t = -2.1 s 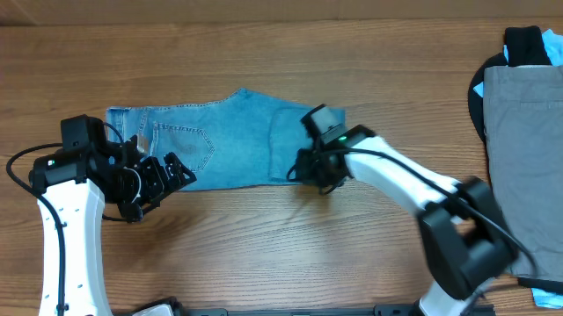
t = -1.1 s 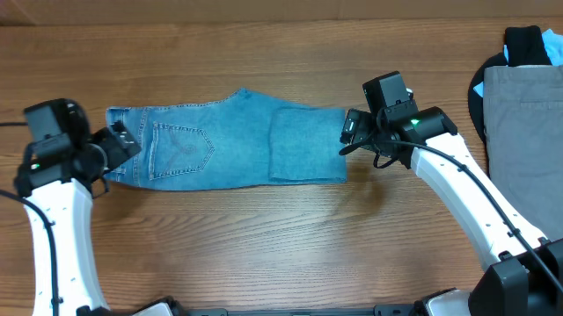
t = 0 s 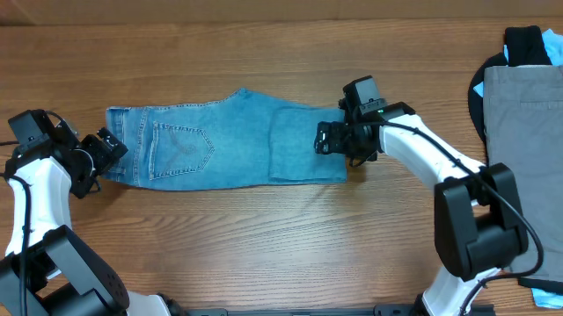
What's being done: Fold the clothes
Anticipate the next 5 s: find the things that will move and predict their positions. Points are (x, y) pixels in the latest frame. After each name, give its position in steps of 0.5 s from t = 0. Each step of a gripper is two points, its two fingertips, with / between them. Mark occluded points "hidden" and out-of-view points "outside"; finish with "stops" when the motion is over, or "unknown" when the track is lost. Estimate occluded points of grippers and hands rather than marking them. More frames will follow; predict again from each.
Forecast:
blue denim jeans: (225, 144) (233, 144) (268, 146) (276, 142) (267, 143) (257, 143) (252, 143) stops
robot's left gripper: (96, 177)/(125, 147) (103, 187)/(131, 156) (117, 184)/(143, 155) (122, 182)/(148, 153) (123, 183)/(149, 154) (124, 186)/(150, 157) (126, 190)/(152, 160) (130, 189)/(156, 159) stops
robot's right gripper: (316, 146)/(351, 151) (331, 153)/(331, 153) (385, 142)/(386, 142) (375, 135)/(376, 135) (338, 133)/(339, 133) (292, 142)/(299, 143) (261, 141)/(291, 143) (291, 149)/(291, 149) (279, 167)/(279, 167) (258, 121)/(260, 122) (265, 116)/(268, 116)

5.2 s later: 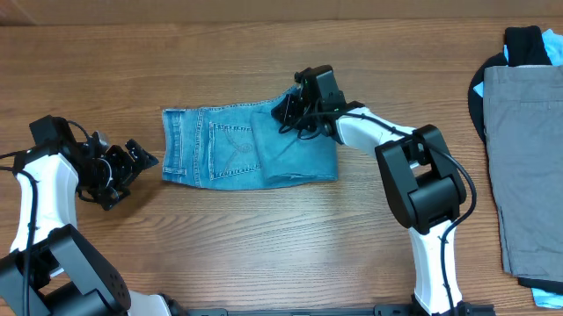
blue denim jeans: (251, 142) (280, 135) (280, 135) (283, 137) (285, 138) (286, 139) (279, 141) (268, 144) (252, 143) (278, 147) (280, 149)
robot's left gripper: (131, 191)/(157, 161) (131, 191)/(158, 162) (131, 192)/(158, 162) (132, 193)/(158, 163) (146, 146)/(175, 130) (170, 128)/(203, 121) (202, 136)/(231, 130) (216, 152)/(217, 152) (192, 116)/(192, 116) (261, 112)/(265, 112) (296, 114)/(298, 115)
robot's right gripper: (276, 112)/(279, 113) (321, 99)/(325, 100) (313, 128)/(317, 129) (307, 170)/(308, 170) (320, 154)/(348, 163) (308, 162)/(347, 167) (307, 163)/(346, 167) (308, 165)/(345, 167) (300, 160)/(333, 164) (294, 163)/(327, 166) (294, 163)/(327, 166)

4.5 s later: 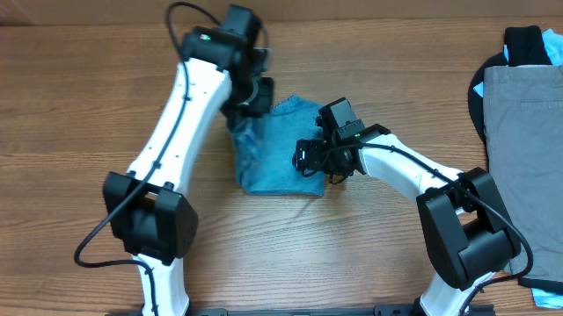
blue denim jeans: (278, 147) (280, 149) (281, 149) (280, 148) (279, 147) (282, 147) (297, 144) (309, 147) (312, 149) (312, 149) (317, 153)
robot's left gripper: (261, 112)/(265, 112) (296, 114)/(298, 115) (316, 110)/(321, 110) (193, 92)/(239, 83) (159, 122)/(206, 109) (161, 131)/(207, 119) stops
robot's right gripper: (294, 163)/(327, 166) (294, 163)/(327, 166) (341, 144)/(376, 157) (306, 136)/(340, 141) (269, 151)/(302, 154) (290, 144)/(290, 144) (331, 135)/(331, 135) (344, 158)/(350, 159) (357, 149)/(383, 156) (325, 150)/(326, 150) (324, 187)/(324, 187)

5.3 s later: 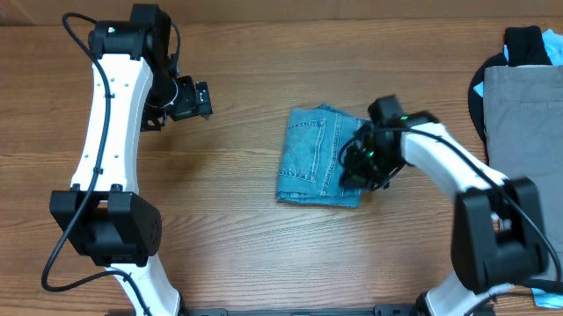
blue denim jeans: (324, 157) (325, 157) (326, 156) (326, 157) (325, 157) (326, 156) (329, 155) (333, 154) (334, 154) stops
robot's right gripper: (341, 181)/(343, 182) (330, 112)/(337, 113) (315, 127)/(323, 129) (328, 109)/(340, 111) (291, 171)/(303, 171) (316, 190)/(321, 193) (329, 122)/(339, 124) (338, 126)/(345, 129) (364, 112)/(372, 117) (338, 170)/(347, 173) (362, 183)/(367, 188)

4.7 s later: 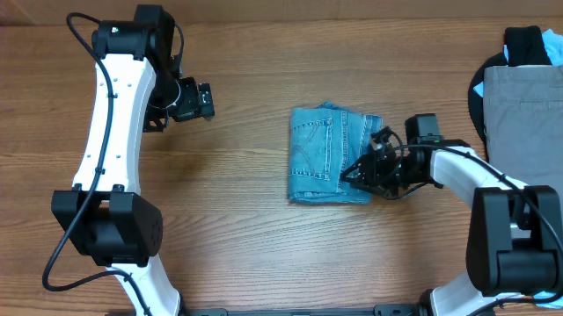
blue denim jeans: (334, 154) (339, 159) (341, 161) (341, 161) (341, 161) (341, 161) (318, 136) (140, 117) (88, 104) (84, 84) (80, 68)
robot's left gripper: (164, 130)/(210, 119) (165, 131)/(211, 121) (221, 135)/(263, 132) (278, 162)/(315, 164) (284, 172)/(318, 169) (300, 172)/(324, 167) (300, 156)/(301, 155) (120, 134)/(121, 129) (61, 156)/(61, 151) (89, 111)/(91, 107) (81, 92)/(82, 88)
robot's right gripper: (344, 179)/(353, 184) (367, 173)/(380, 184) (384, 162)/(414, 173) (384, 160)/(415, 173) (382, 158)/(412, 173) (382, 158)/(412, 173) (382, 159)/(412, 174) (385, 157)/(417, 173) (386, 155)/(417, 171) (385, 159)/(417, 176) (384, 165)/(416, 182)

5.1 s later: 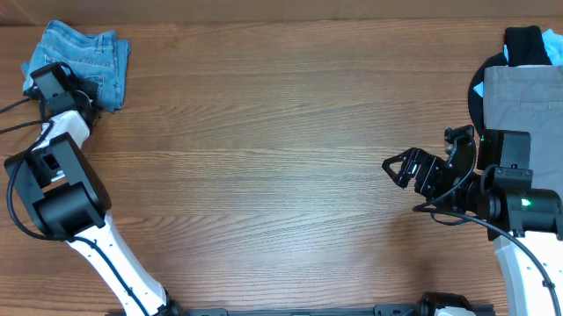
blue denim jeans: (78, 66) (79, 55) (83, 56) stops
robot's left gripper: (81, 91)/(83, 87) (84, 80)/(86, 76) (90, 86)/(103, 63) (84, 97)/(99, 78) (66, 68)/(66, 68) (99, 94)/(99, 94) (96, 73)/(96, 73) (60, 65)/(60, 65) (69, 84)/(77, 80) (43, 47)/(88, 28) (73, 75)/(128, 66)
robot's right gripper: (384, 166)/(416, 183) (384, 168)/(416, 186) (380, 172)/(411, 193) (380, 173)/(411, 193) (380, 173)/(411, 192) (380, 173)/(411, 193) (380, 173)/(411, 193) (379, 175)/(411, 195) (379, 183)/(411, 203) (389, 162)/(424, 178) (409, 227)/(452, 227)

